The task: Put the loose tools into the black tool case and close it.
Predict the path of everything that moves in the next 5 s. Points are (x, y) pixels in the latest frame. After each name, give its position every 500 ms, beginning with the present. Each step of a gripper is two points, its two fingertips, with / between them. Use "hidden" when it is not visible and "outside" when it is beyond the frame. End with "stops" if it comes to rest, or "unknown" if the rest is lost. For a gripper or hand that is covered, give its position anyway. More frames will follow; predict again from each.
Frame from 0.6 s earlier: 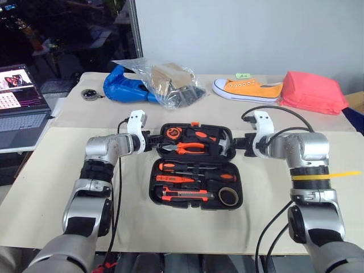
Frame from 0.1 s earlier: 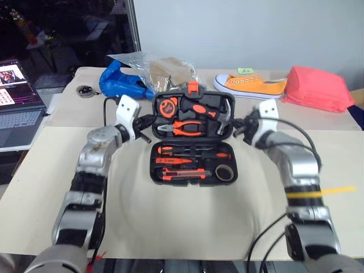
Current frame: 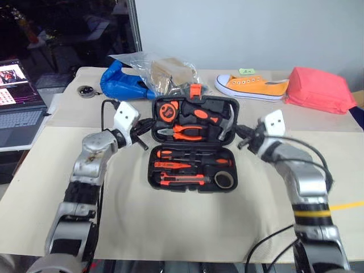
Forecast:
black tool case with orange latch: (194, 143) (190, 156) (186, 168) (184, 158) (180, 151) (179, 150) (178, 150) (177, 150) (175, 149) (172, 148) (171, 148)
left gripper: (156, 120)/(155, 123) (149, 149)/(149, 159) (142, 178)/(142, 195) (149, 180)/(152, 198) (165, 166)/(169, 180) (172, 165)/(175, 178) (171, 164)/(174, 176) (169, 163)/(174, 175) (168, 161)/(173, 173) stops
right gripper: (233, 125)/(234, 129) (225, 156)/(226, 157) (216, 186)/(218, 185) (220, 165)/(223, 162) (212, 164)/(223, 155) (188, 173)/(203, 163) (190, 170)/(201, 164) (193, 168)/(199, 164) (193, 165)/(196, 164) (189, 159)/(192, 158) (188, 152)/(190, 150)

